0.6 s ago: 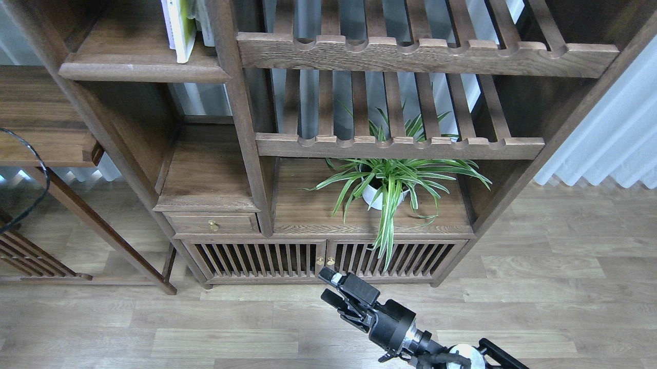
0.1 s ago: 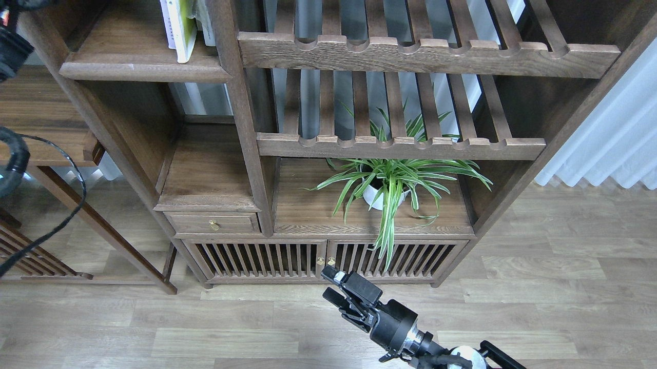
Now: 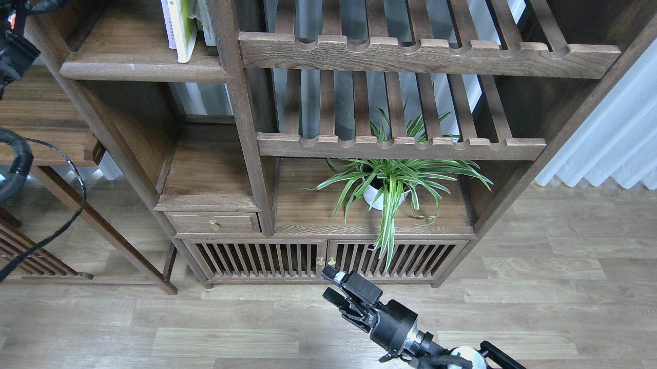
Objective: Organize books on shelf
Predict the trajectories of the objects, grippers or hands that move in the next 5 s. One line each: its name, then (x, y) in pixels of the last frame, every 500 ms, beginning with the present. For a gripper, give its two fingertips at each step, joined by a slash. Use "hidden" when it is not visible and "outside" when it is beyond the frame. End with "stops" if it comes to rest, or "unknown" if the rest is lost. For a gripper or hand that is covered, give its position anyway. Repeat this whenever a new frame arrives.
red book: hidden hidden hidden (164, 13) (163, 21) (173, 23) (176, 23) (154, 18) (155, 17) (192, 27) (206, 91)
pale lavender book: (169, 22) (173, 22) (177, 22) (179, 22) (178, 22) (188, 21) (197, 21) (195, 34) (226, 183) (250, 355) (236, 362)
green and white book: (184, 28) (187, 28) (190, 28) (192, 28) (190, 28) (201, 27) (210, 27) (206, 27) (216, 25) (248, 17) (221, 16)
robot's left gripper: outside outside outside outside outside outside outside outside outside outside/(196, 33) (191, 90)/(221, 131)
robot's right gripper: (337, 264)/(309, 299) (340, 263)/(311, 297) (337, 263)/(308, 296) (337, 265)/(307, 298) (339, 267)/(308, 299) (341, 264)/(310, 296) (341, 265)/(311, 296) (341, 265)/(310, 297) (340, 264)/(309, 296) (362, 221)/(327, 245) (357, 210)/(321, 234)

